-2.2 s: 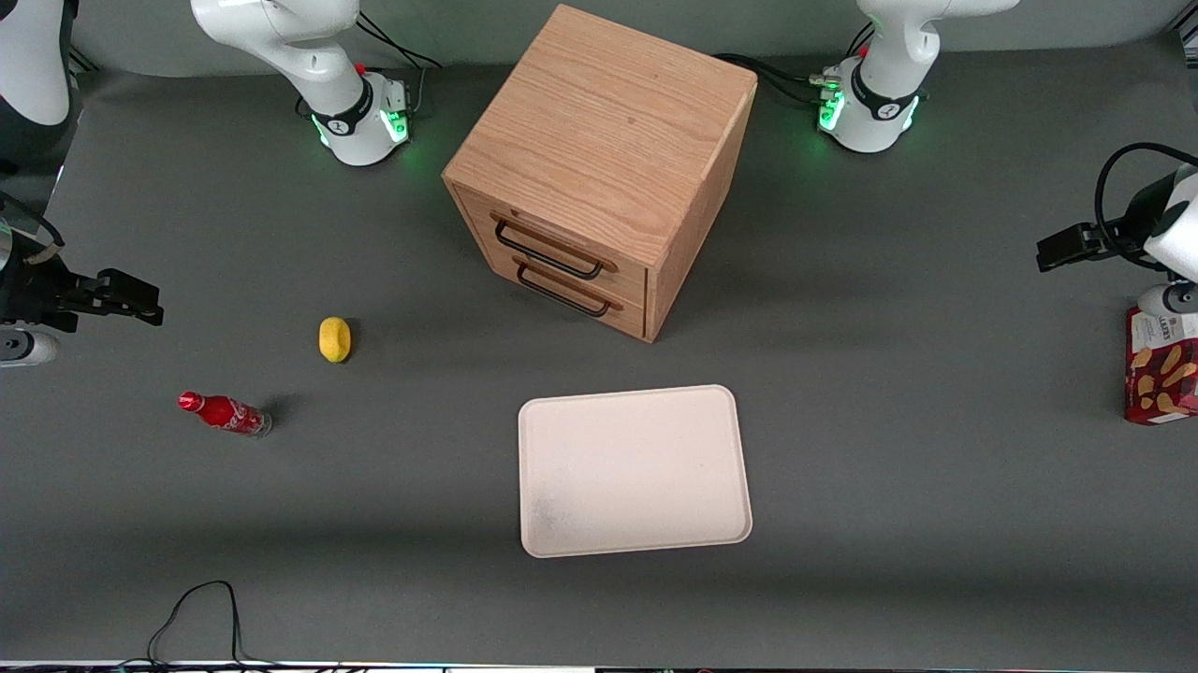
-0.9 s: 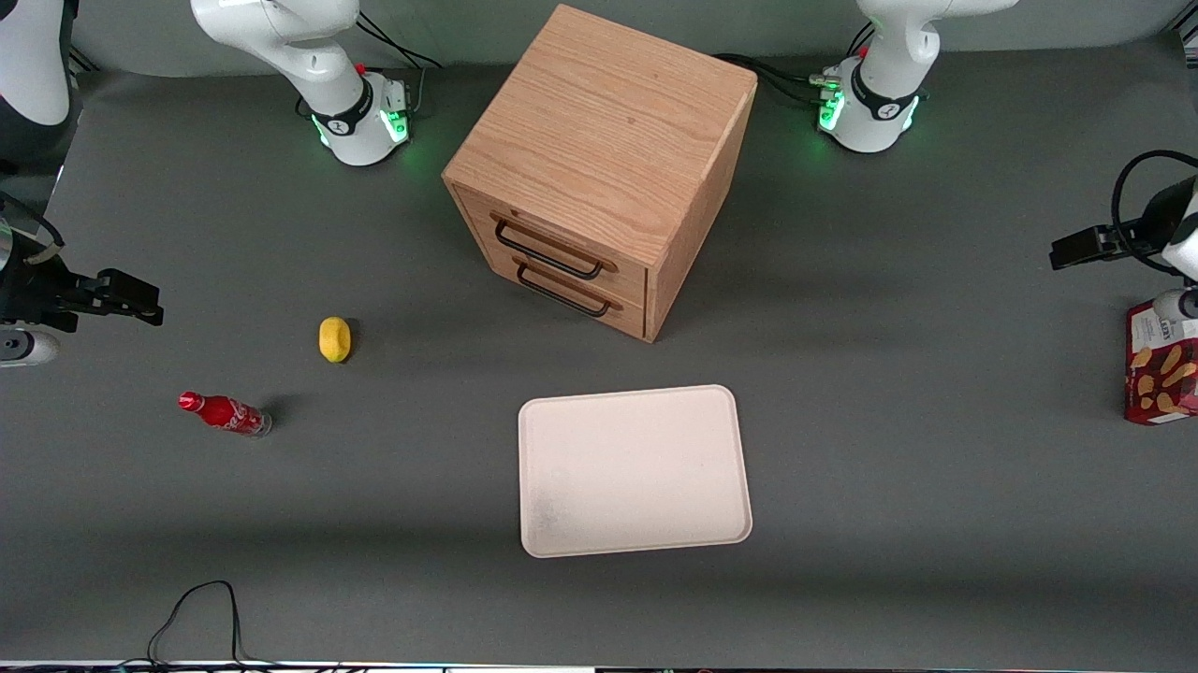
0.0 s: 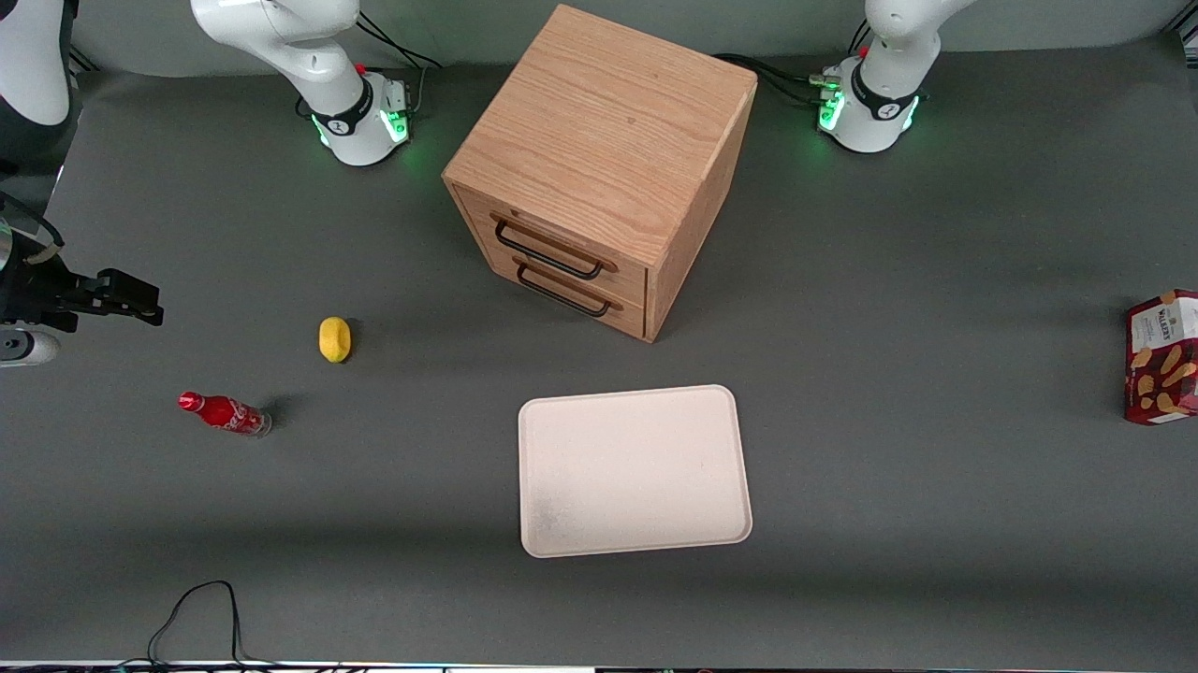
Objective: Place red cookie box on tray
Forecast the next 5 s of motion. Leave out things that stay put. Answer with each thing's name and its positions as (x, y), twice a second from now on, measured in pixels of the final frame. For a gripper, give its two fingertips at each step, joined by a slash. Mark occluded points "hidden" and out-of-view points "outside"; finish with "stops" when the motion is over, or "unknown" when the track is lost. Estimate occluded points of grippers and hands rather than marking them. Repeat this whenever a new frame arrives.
red cookie box: (1166, 357) (1166, 357) (1166, 357) (1166, 357) (1166, 357) (1166, 356) (1166, 355) hidden hidden (1060, 338) (898, 374)
right gripper: outside outside outside (1161, 338)/(1170, 329) (1150, 340)/(1161, 331) (1159, 342)/(1167, 335) (1168, 344)/(1172, 338) outside outside (1054, 325)/(1060, 320) (879, 365)/(887, 358)

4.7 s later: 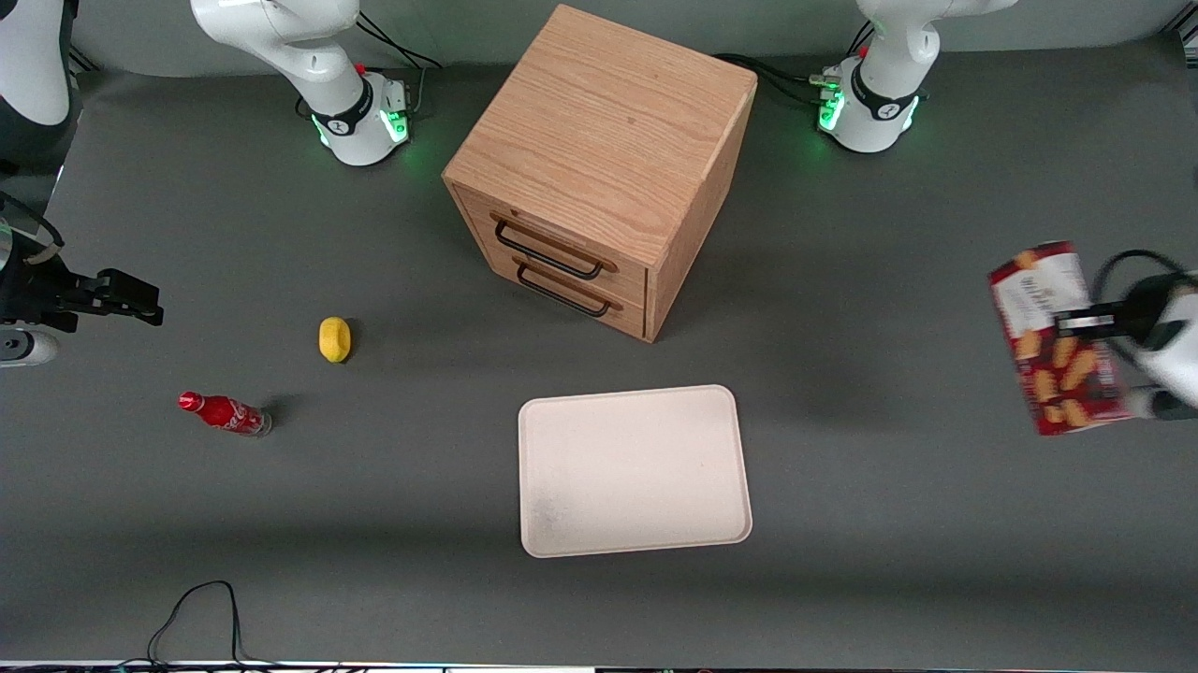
red cookie box: (1060, 338) (824, 392) (750, 431) (721, 445) stops
right gripper: (1054, 325)/(1060, 320) (798, 384)/(807, 377) (728, 420)/(736, 414) (700, 433)/(708, 428) (698, 432)/(708, 428) (698, 432)/(708, 428) (689, 435)/(702, 430) (747, 429)/(761, 422) (925, 356)/(934, 347) (1064, 286)/(1070, 273) (1062, 264)/(1065, 246)

